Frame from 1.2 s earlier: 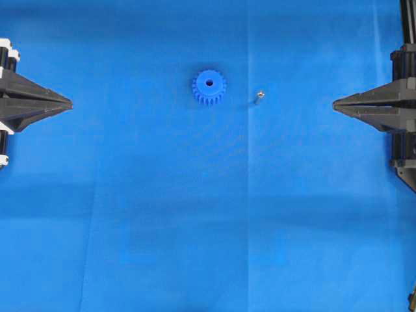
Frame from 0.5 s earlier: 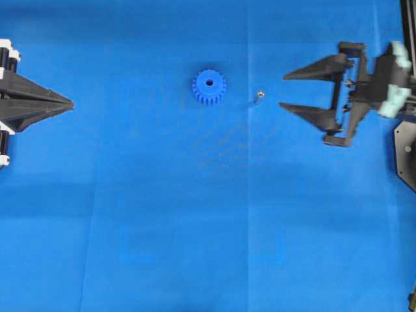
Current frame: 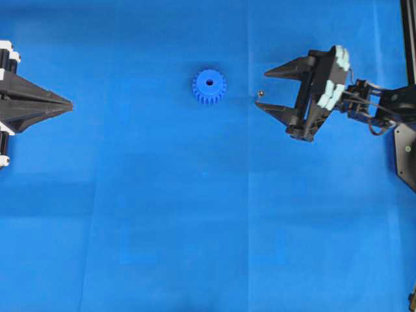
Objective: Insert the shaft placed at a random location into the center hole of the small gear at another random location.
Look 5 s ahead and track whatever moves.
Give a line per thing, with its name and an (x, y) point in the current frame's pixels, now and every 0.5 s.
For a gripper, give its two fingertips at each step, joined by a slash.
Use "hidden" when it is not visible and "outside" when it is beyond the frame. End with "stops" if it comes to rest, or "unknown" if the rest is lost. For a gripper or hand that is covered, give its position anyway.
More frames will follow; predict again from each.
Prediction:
small metal shaft: (259, 97) (259, 97) (261, 93) (264, 87) (257, 83) (214, 78) (206, 78) (205, 80) (205, 79) (206, 76) (205, 74)
robot's right gripper: (252, 97)/(262, 68) (248, 98)/(257, 75) (252, 88)/(253, 85) (254, 80)/(255, 77) (247, 77)/(248, 73) (202, 70)/(203, 67) (194, 69)/(195, 66) (195, 74)/(196, 71) (194, 74)/(196, 71) (193, 64)/(194, 60) (193, 68)/(194, 65)

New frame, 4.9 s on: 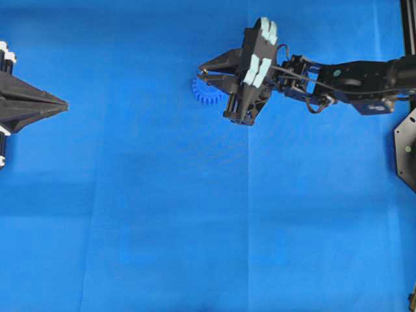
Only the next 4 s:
small metal shaft: (205, 73) (206, 75) (207, 76) (207, 78) (207, 79) (208, 81) (209, 83) stops
robot's right gripper: (193, 66)/(194, 63) (193, 69)/(194, 66) (196, 64)/(197, 61) (195, 63)/(197, 60) (197, 71)/(198, 68) (198, 78)/(200, 75) (196, 86)/(203, 68) (190, 84)/(202, 52) (193, 75)/(205, 40)

